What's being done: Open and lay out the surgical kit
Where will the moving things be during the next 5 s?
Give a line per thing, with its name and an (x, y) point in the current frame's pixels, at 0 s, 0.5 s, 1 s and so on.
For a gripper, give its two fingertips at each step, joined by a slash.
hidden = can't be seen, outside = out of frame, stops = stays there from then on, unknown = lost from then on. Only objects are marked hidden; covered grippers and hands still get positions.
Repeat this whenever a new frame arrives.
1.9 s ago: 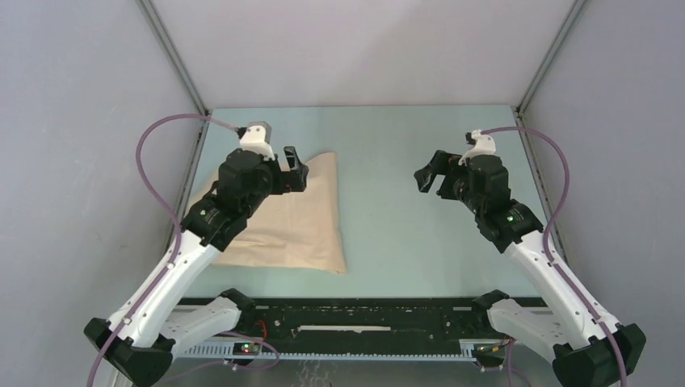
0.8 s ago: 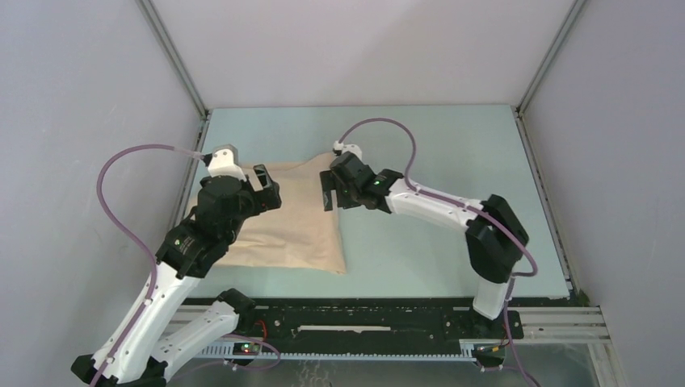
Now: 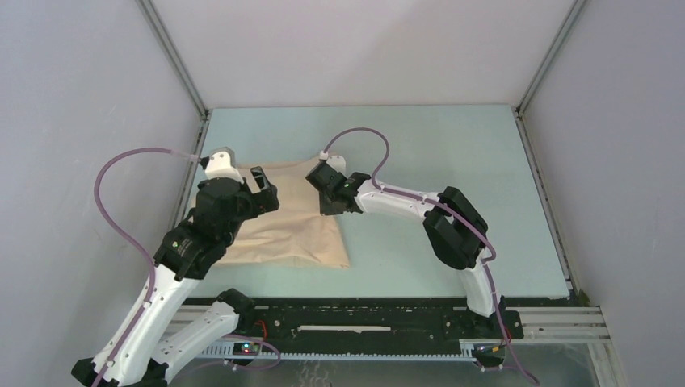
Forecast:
beige cloth wrap: (271, 213) (302, 196) (334, 180) (359, 168) (368, 165) (368, 165) (368, 165) (368, 165) (368, 164) (370, 162) (386, 163)
robot's left gripper: (240, 195)/(273, 186) (243, 195)/(276, 186) (250, 192)/(283, 184) (262, 186)/(293, 177) (269, 184)/(298, 174) (257, 190)/(285, 178) (246, 203)/(275, 191) (246, 205)/(275, 193) (250, 205)/(279, 194) (261, 201)/(289, 191) (271, 189)/(300, 179)
robot's right gripper: (327, 211)/(327, 211) (339, 199)/(339, 199) (389, 171)/(389, 171) (417, 161)/(417, 161) (421, 159)/(434, 159) (374, 138)/(397, 134) (303, 165)/(322, 153) (300, 175)/(315, 164) (316, 161)/(316, 161) (408, 126)/(408, 126) (531, 105)/(531, 105)

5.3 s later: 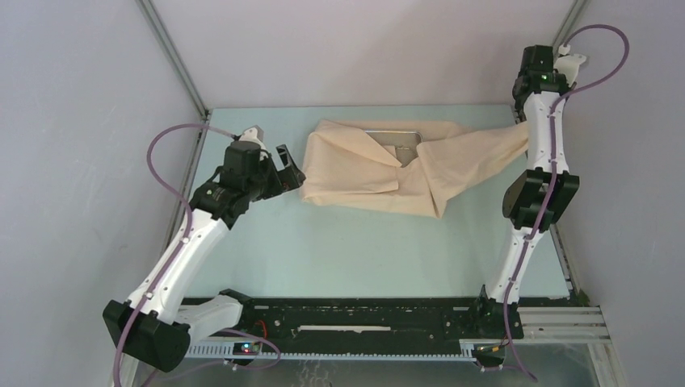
beige cloth wrap: (397, 165) (410, 166) (421, 167) (424, 167) (424, 167) (425, 167) (425, 167) (424, 167) (408, 164) (389, 164) (380, 167)
robot's left gripper: (274, 186)/(302, 176) (281, 185)/(309, 176) (310, 172)/(338, 166) (308, 169)/(336, 164) (317, 157)/(346, 157) (342, 157)/(366, 169) (352, 167)/(371, 181) (352, 152)/(352, 152) (273, 131)/(273, 131) (208, 182)/(208, 182) (206, 186)/(206, 186)
robot's right gripper: (559, 120)/(559, 120) (539, 109)/(563, 120) (414, 153)/(436, 155) (385, 180)/(407, 183) (384, 185)/(387, 186) (374, 158)/(374, 158) (367, 154)/(367, 154) (356, 139)/(376, 149) (385, 145)/(407, 155) (401, 155)/(423, 165) (419, 163)/(443, 174)

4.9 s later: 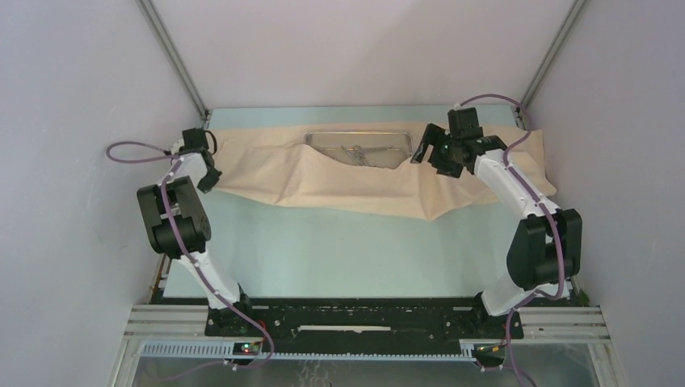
robot's left gripper: (207, 189)/(207, 189) (197, 184)/(197, 184) (184, 192)/(200, 177) (238, 154)/(257, 143) (274, 147)/(295, 142) (284, 155)/(299, 152) (293, 154)/(296, 153) (293, 153)/(296, 153) (293, 150)/(293, 150) (288, 146)/(288, 146) (286, 157)/(286, 157)
robot's right gripper: (414, 160)/(438, 171) (439, 169)/(461, 184) (443, 165)/(465, 180) (409, 143)/(431, 150) (400, 153)/(412, 155) (398, 159)/(409, 161) (404, 159)/(404, 159) (404, 158)/(404, 158) (403, 157)/(403, 157) (403, 155)/(403, 155) (402, 164)/(402, 164)

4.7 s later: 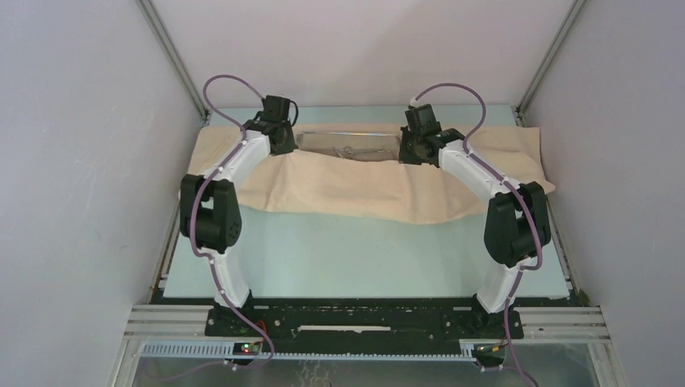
beige cloth wrap: (369, 170) (368, 172) (366, 176) (363, 190) (361, 198) stops
robot's left gripper: (288, 150)/(288, 150) (283, 161)/(283, 161) (271, 222)/(271, 222) (266, 253)/(266, 253) (255, 275)/(260, 262) (248, 222)/(263, 208) (257, 200)/(275, 191) (265, 202)/(271, 199) (260, 200)/(260, 200) (235, 208)/(237, 207) (257, 190)/(271, 183)
robot's right gripper: (402, 160)/(402, 160) (405, 171)/(405, 171) (406, 227)/(406, 227) (405, 262)/(405, 262) (408, 280)/(417, 281) (399, 257)/(418, 257) (408, 241)/(427, 242) (408, 240)/(427, 241) (408, 240)/(426, 240) (406, 238)/(424, 238) (405, 232)/(424, 233)

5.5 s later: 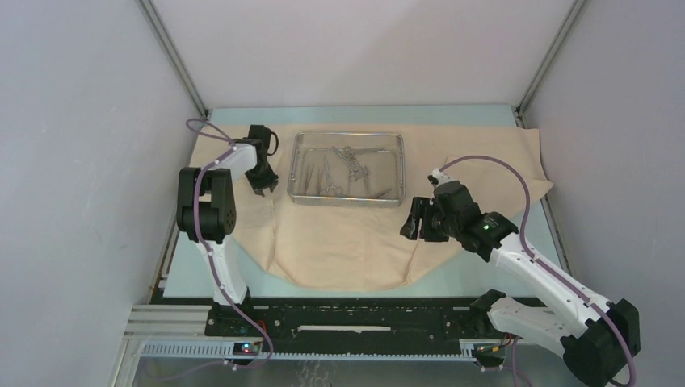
robot's left gripper: (263, 194)/(270, 191) (264, 193)/(264, 193) (235, 200)/(235, 200) (191, 237)/(191, 237) (174, 268)/(174, 268) (164, 283)/(169, 274) (194, 238)/(208, 221) (262, 210)/(282, 200) (297, 214)/(318, 214) stops
robot's right gripper: (402, 231)/(420, 232) (400, 230)/(418, 231) (401, 230)/(418, 231) (402, 227)/(419, 228) (405, 230)/(423, 230) (406, 234)/(425, 233) (409, 228)/(430, 229) (434, 183)/(454, 192) (436, 150)/(456, 160) (437, 169)/(454, 177) (447, 175)/(454, 179)

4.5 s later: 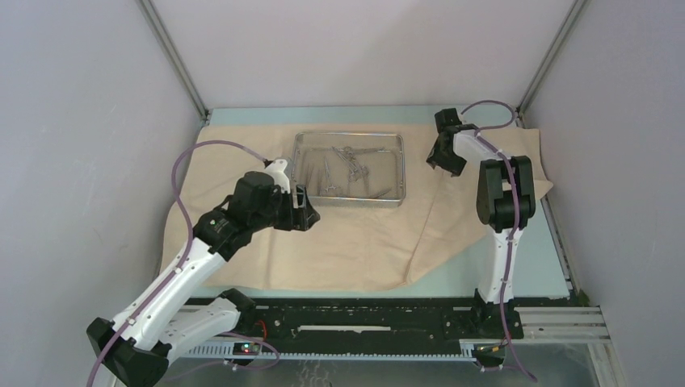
beige cloth wrap: (350, 204) (350, 204) (350, 204) (351, 204) (355, 206) (360, 208) (364, 210) stops
robot's left gripper: (297, 213)/(318, 215) (300, 213)/(321, 215) (301, 213)/(321, 215) (302, 213)/(323, 216) (304, 215)/(324, 219) (306, 218)/(325, 221) (301, 217)/(321, 217) (282, 213)/(302, 203) (258, 232)/(273, 215) (220, 237)/(225, 216) (192, 248)/(205, 229)
robot's right gripper: (437, 168)/(454, 175) (446, 174)/(454, 179) (457, 179)/(457, 179) (500, 191)/(500, 191) (549, 239)/(549, 239) (570, 256)/(573, 262) (510, 202)/(533, 226) (411, 191)/(437, 202) (399, 181)/(426, 189) (396, 179)/(423, 186) (396, 176)/(423, 183)

